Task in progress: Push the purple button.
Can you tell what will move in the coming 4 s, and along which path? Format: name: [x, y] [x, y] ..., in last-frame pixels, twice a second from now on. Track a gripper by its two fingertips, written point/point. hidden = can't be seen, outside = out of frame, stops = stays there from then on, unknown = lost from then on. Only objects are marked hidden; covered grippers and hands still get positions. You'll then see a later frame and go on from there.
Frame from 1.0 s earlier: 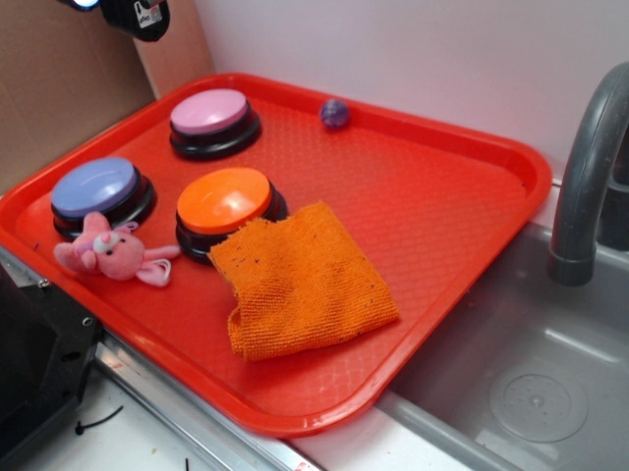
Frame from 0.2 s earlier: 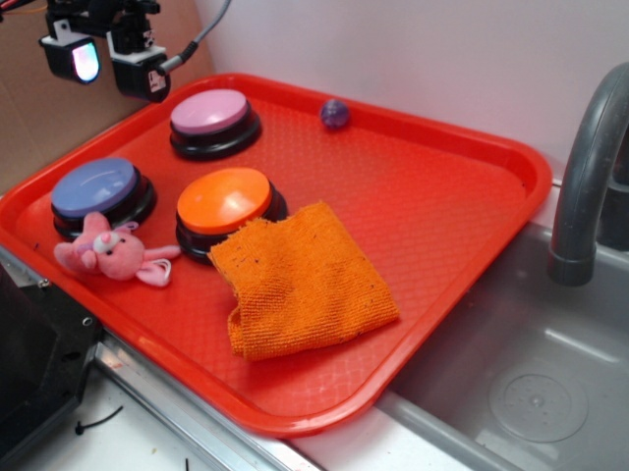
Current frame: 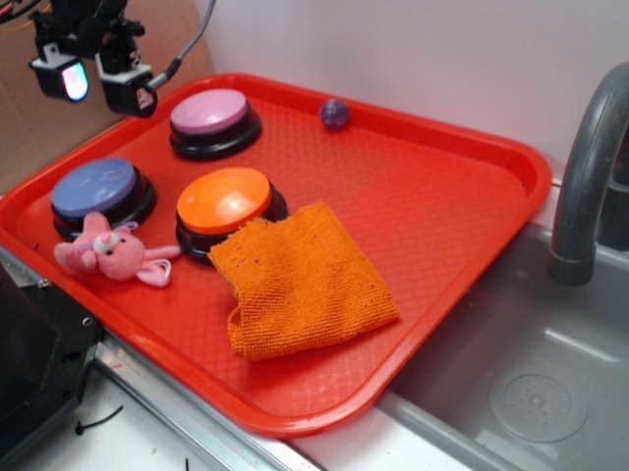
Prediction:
black robot gripper: [68, 97]/[132, 112] [46, 133]/[106, 150] [71, 163]/[126, 184] [68, 152]/[123, 175] [66, 142]/[120, 167] [63, 132]/[117, 159] [59, 119]/[114, 145] [54, 107]/[110, 130] [51, 99]/[108, 122]

